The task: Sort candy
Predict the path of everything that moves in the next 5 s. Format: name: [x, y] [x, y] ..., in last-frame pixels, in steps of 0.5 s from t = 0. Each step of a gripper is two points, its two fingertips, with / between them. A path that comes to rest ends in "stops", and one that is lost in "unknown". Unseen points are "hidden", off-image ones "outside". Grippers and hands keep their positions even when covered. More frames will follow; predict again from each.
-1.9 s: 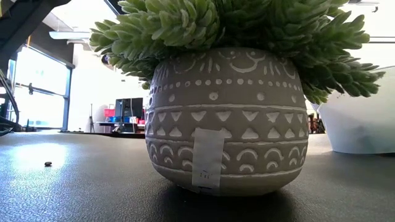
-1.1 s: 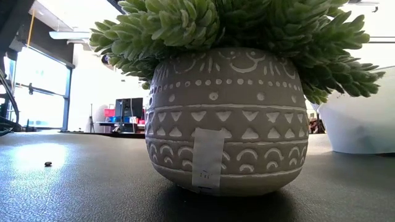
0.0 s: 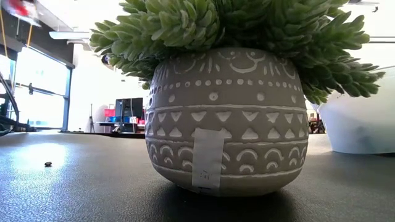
left gripper: [14, 9]/[26, 4] outside [22, 15]/[28, 12] outside outside outside outside outside outside outside outside

